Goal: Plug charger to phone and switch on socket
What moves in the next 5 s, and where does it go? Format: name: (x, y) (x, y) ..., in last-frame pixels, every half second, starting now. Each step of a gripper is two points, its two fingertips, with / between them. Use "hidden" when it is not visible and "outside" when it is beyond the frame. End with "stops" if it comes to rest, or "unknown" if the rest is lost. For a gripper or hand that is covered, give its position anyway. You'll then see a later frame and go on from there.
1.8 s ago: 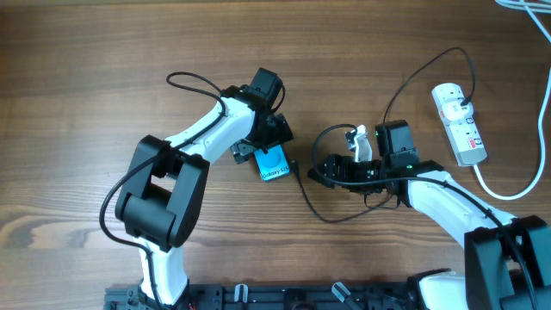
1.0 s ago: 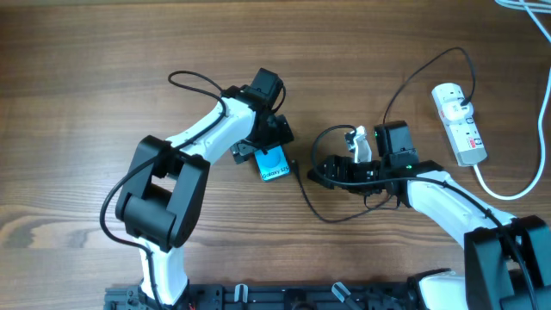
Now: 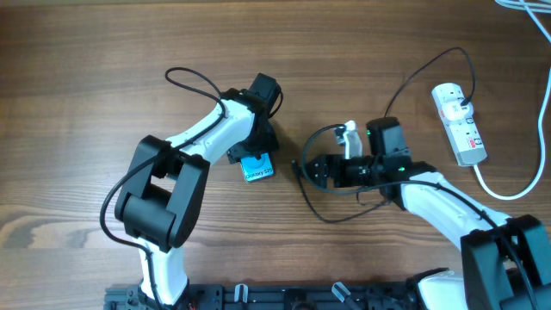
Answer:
blue-screen Galaxy phone: (253, 152) (251, 158) (257, 161) (261, 163) (263, 164) (269, 168) (274, 166) (275, 161) (272, 158) (270, 151) (266, 124)
robot's left gripper: (240, 157)/(267, 149) (242, 160)/(268, 153) (248, 166)/(274, 160) (253, 168)/(281, 161) (252, 167)/(287, 156) (245, 154)/(280, 143) (222, 148)/(255, 131) (222, 148)/(255, 131) (222, 148)/(255, 131) (230, 141)/(261, 124) (235, 99)/(232, 89)
robot's right gripper: (300, 172)/(324, 170) (265, 181)/(288, 171) (257, 172)/(275, 171) (256, 177)/(266, 177) (263, 174)/(263, 174) (280, 171)/(281, 171) (278, 181)/(279, 181) (280, 175)/(281, 175) (279, 174)/(280, 174) (276, 165)/(277, 164) (272, 109)/(273, 109)

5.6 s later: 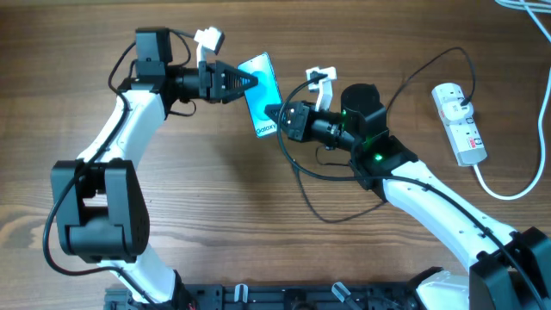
blue-screen Galaxy phone: (262, 95) (266, 92) (266, 90) (270, 99) (263, 128) (258, 150) (259, 156) (255, 154) (245, 151) stops
robot's left gripper: (259, 84)/(257, 81) (273, 77)/(273, 73) (273, 76)/(273, 75) (278, 84)/(278, 84) (257, 137)/(258, 137) (257, 145)/(258, 144) (257, 147)/(258, 146) (256, 146)/(257, 145) (241, 141)/(242, 140) stops
robot's right gripper: (267, 109)/(268, 109) (267, 109)/(267, 109) (266, 107)/(267, 107) (265, 128)/(292, 126) (300, 164)/(337, 162) (302, 162)/(339, 160) (302, 162)/(339, 160) (303, 147)/(327, 145) (311, 163)/(314, 162) (291, 185)/(305, 176) (299, 169)/(317, 159)

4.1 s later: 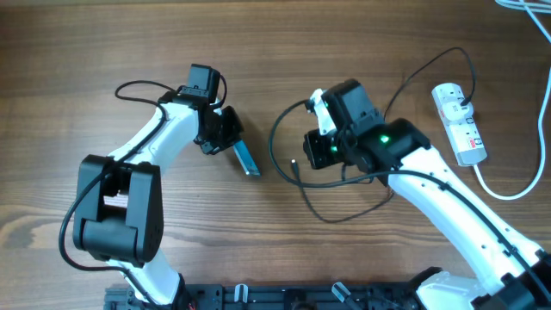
blue-screen Galaxy phone: (242, 150) (242, 150) (242, 150) (242, 150) (242, 150) (242, 150) (243, 125) (244, 101) (244, 77) (254, 73) (264, 73)
black charger cable plug: (295, 167) hidden hidden hidden hidden hidden hidden hidden (288, 133) (287, 130) (287, 129)
robot's left gripper: (238, 140)/(239, 140) (238, 141)/(239, 140) (238, 141)/(239, 140) (238, 141)/(239, 141) (238, 141)/(239, 141) (238, 141)/(239, 141) (238, 141)/(239, 141) (252, 98)/(253, 98) (246, 57)/(247, 57) (255, 54)/(255, 54) (266, 51)/(266, 50)
robot's right gripper: (304, 148)/(312, 145) (295, 182)/(305, 174) (298, 167)/(317, 157) (299, 169)/(310, 163) (306, 169)/(314, 166) (306, 167)/(311, 165) (308, 163)/(309, 163) (317, 143)/(317, 143) (289, 142)/(289, 142) stops

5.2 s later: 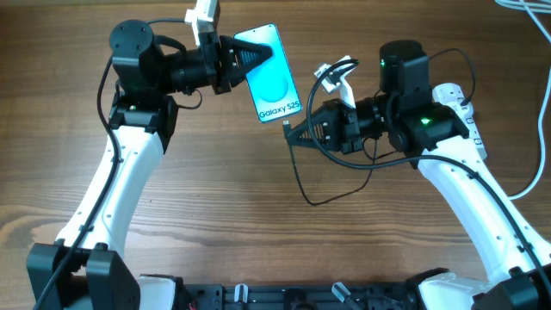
blue-screen Galaxy phone: (268, 73) (267, 74) (264, 76) (262, 77) (262, 78) (262, 77) (261, 77) (257, 74) (265, 90) (268, 99) (270, 95)
black charger cable plug: (287, 129) (285, 129) (280, 131) (276, 134) (276, 135) (276, 133) (275, 131) (271, 129) (273, 147) (271, 158) (270, 154)
robot's left gripper: (269, 53)/(269, 53) (270, 55)/(270, 54) (270, 56)/(270, 55) (255, 54)/(255, 53) (265, 58)/(265, 57) (265, 58)/(265, 57) (264, 58)/(264, 58) (261, 56)/(261, 55) (274, 72)/(274, 71) (274, 79)/(274, 79) (279, 84)/(278, 84)
robot's right gripper: (288, 139)/(288, 139) (287, 137)/(287, 137) (277, 139)/(277, 139) (278, 145)/(278, 145) (278, 145)/(278, 144) (278, 142)/(278, 142) (277, 139)/(277, 139) (272, 134)/(272, 134) (271, 123)/(274, 122) stops

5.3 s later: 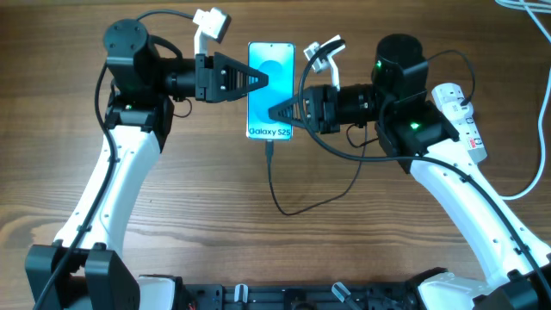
blue-screen Galaxy phone: (270, 90) (279, 79) (288, 75) (292, 103) (297, 131) (298, 143) stops
black charger cable plug: (269, 149) (273, 137) (278, 131) (287, 152) (297, 172) (300, 180) stops
robot's left gripper: (270, 81)/(266, 81) (282, 90)/(278, 91) (261, 78)/(256, 78) (237, 93)/(242, 73) (189, 122)/(216, 96) stops
robot's right gripper: (271, 113)/(271, 112) (282, 73)/(283, 73) (285, 109)/(285, 109) (301, 139)/(302, 139) (300, 158)/(301, 158) (298, 154)/(300, 154) (295, 153)/(303, 154) (300, 151)/(310, 154) (304, 150)/(326, 155) (396, 123)/(440, 129) (489, 110)/(531, 134)

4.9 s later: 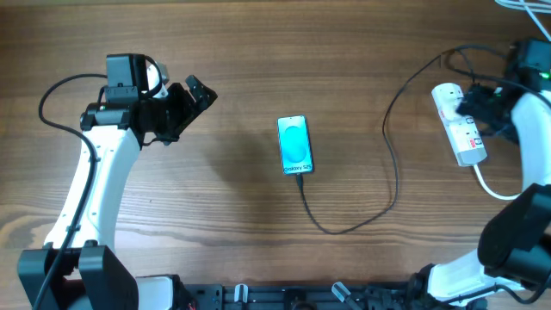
robot's right gripper: (472, 111)/(515, 132) (495, 107)/(537, 129) (470, 122)/(508, 143) (471, 119)/(507, 141) (467, 118)/(501, 141) (470, 114)/(502, 139) (464, 122)/(496, 146) (465, 120)/(496, 146) (464, 122)/(494, 147) (463, 122)/(493, 148) (464, 124)/(493, 152)

